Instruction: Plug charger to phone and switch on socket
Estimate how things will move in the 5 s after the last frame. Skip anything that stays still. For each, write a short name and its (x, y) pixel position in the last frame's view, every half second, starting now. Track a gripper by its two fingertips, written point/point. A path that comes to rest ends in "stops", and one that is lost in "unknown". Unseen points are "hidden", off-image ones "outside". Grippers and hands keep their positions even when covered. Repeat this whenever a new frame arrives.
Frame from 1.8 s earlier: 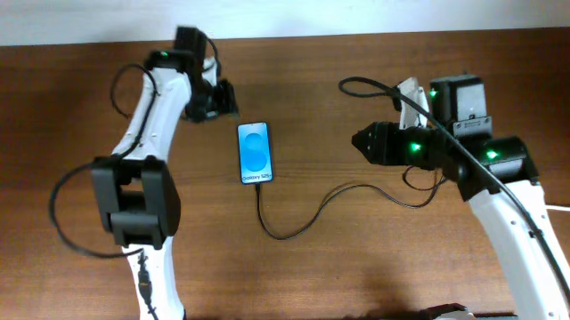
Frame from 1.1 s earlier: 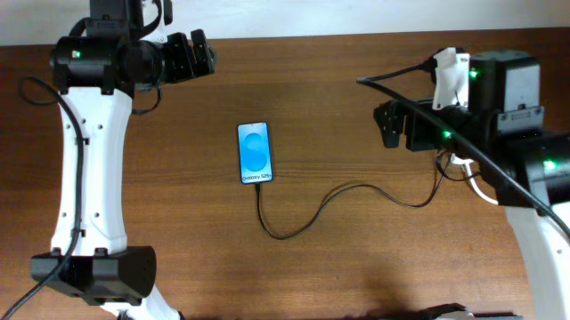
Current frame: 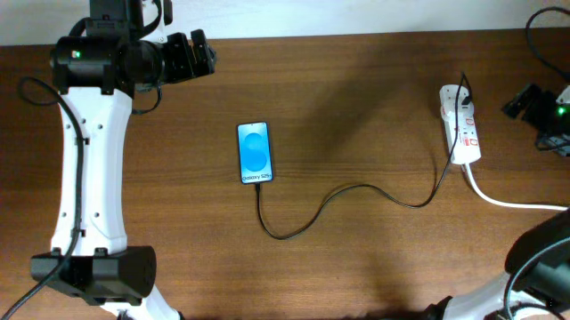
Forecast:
robot's right gripper: (504, 109)/(539, 136) (500, 107)/(537, 128) (481, 119)/(519, 131) (477, 121)/(515, 132) (473, 118)/(512, 129) (470, 122)/(508, 134) (470, 122)/(509, 135) (493, 66)/(544, 74) (388, 116)/(429, 106) (385, 127)/(426, 112) (385, 119)/(440, 87)

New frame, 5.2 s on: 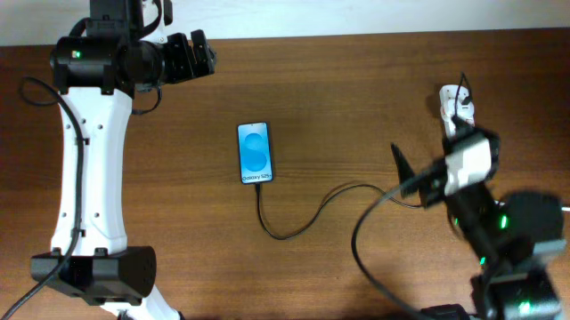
robot's left gripper: (169, 71)/(213, 57) (169, 71)/(213, 57) (169, 71)/(213, 57) (169, 71)/(213, 57) (165, 71)/(210, 60) (149, 79)/(201, 90) (156, 176)/(206, 186) (158, 199)/(206, 206) stops
robot's right gripper: (394, 146)/(450, 119) (387, 195)/(437, 176) (380, 203)/(425, 185) stops

